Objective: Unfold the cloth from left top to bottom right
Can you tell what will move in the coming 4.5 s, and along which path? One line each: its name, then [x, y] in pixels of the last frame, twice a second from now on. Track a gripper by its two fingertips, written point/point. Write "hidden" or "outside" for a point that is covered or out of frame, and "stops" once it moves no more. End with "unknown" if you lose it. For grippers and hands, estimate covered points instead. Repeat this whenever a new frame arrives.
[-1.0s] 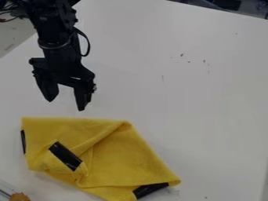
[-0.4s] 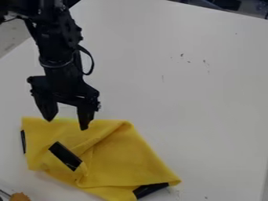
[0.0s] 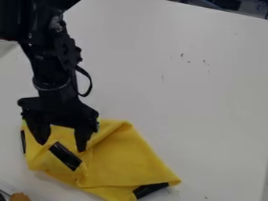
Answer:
yellow cloth with black tape: [98, 155] [98, 156] [95, 156] [93, 156] [93, 155] [89, 145] [90, 132] [95, 122] stops
black robot gripper: [42, 144]/[81, 151] [41, 159]/[77, 163] [35, 161]/[65, 163] [39, 157]/[53, 157] [49, 146]/[56, 147] [79, 84]/[86, 85] [88, 58]/[95, 57] [85, 57]/[91, 55] [81, 62]/[91, 60] [75, 56]/[96, 54]

